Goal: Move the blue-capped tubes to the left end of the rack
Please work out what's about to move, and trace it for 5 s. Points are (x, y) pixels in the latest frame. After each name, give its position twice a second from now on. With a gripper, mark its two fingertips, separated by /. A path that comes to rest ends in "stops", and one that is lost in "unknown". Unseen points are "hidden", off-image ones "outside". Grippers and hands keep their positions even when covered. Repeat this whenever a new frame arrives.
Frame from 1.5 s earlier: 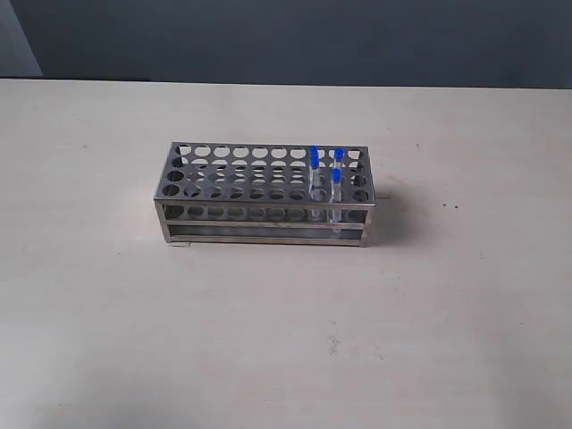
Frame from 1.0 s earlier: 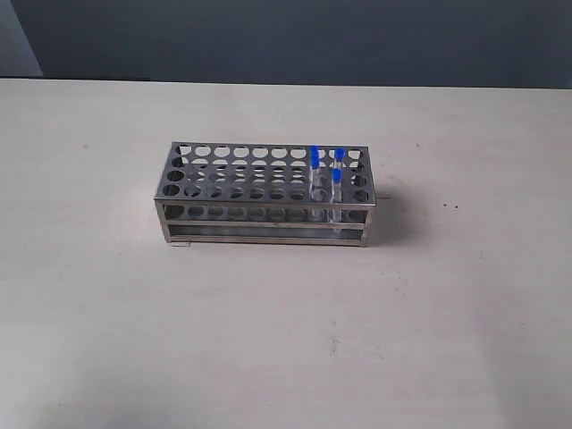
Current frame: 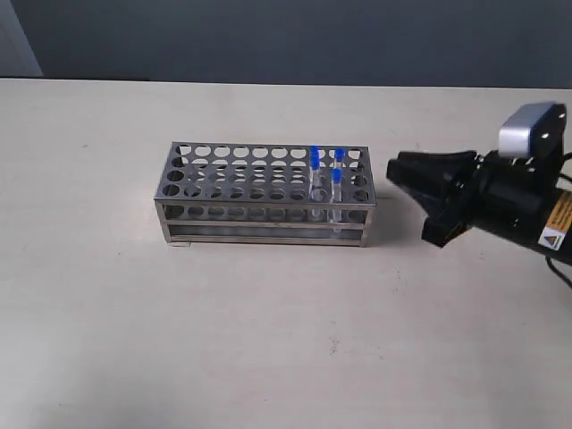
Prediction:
blue-capped test tube: (336, 201) (336, 201) (336, 201) (337, 200) (338, 177) (318, 73) (201, 69) (177, 114) (180, 141) (181, 156) (181, 161)
robot's right gripper: (390, 164)/(399, 157) (312, 173)/(334, 150) (315, 181)/(338, 162) (324, 180)/(332, 175) (323, 154)/(330, 148) (299, 29)/(309, 22) (172, 48)/(181, 40) (157, 92)/(165, 86) (164, 126)/(172, 121) (153, 137)/(177, 120) (288, 56)/(315, 39)

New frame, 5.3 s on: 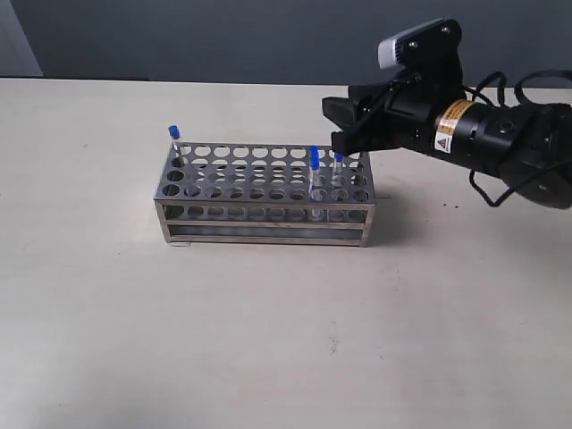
blue-capped test tube: (337, 179) (337, 179) (337, 179) (337, 179) (337, 178) (338, 177) (343, 143) (295, 95) (198, 107) (184, 140) (186, 165)
robot's right gripper: (324, 106)/(350, 93) (335, 134)/(362, 121) (326, 152)/(351, 141) (326, 161)/(348, 151) (326, 166)/(345, 157) (326, 157)/(345, 148) (336, 140)/(345, 136) (282, 38)/(293, 31) (177, 90)/(187, 83) (160, 113)/(169, 106) (157, 148)/(184, 129)

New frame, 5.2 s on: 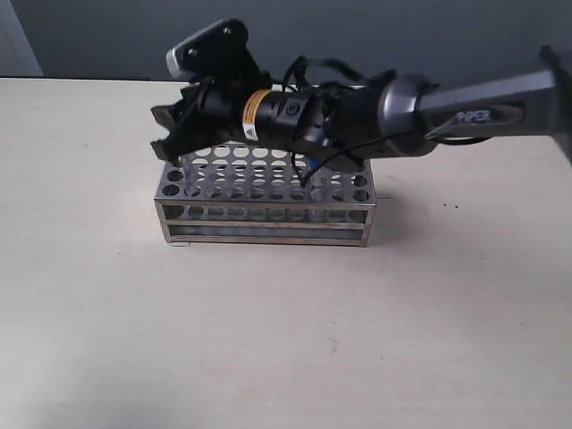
blue-capped test tube: (316, 189) (316, 189) (316, 189) (316, 189) (317, 186) (319, 180) (289, 114) (199, 118) (177, 149) (180, 179) (180, 181)
robot's right gripper: (155, 111)/(185, 91) (301, 128)/(330, 114) (302, 160)/(330, 147) (304, 169)/(328, 158) (302, 173)/(326, 163) (309, 170)/(318, 166) (291, 82)/(302, 76) (169, 95)/(179, 88) (163, 132)/(173, 126) (158, 166)/(181, 151) (166, 55)/(195, 33)

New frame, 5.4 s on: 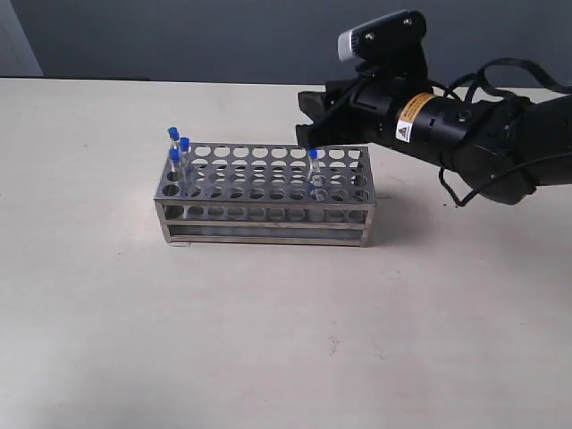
blue-capped test tube: (314, 176) (314, 176) (316, 167) (282, 64) (171, 135) (167, 158) (175, 189) (177, 200) stops
robot's right gripper: (297, 100)/(325, 88) (293, 154)/(325, 139) (303, 151)/(312, 147) (262, 39)/(272, 34) (144, 106)/(154, 98) (140, 133)/(150, 126) (150, 171)/(159, 165) (141, 155)/(171, 135) outside outside outside

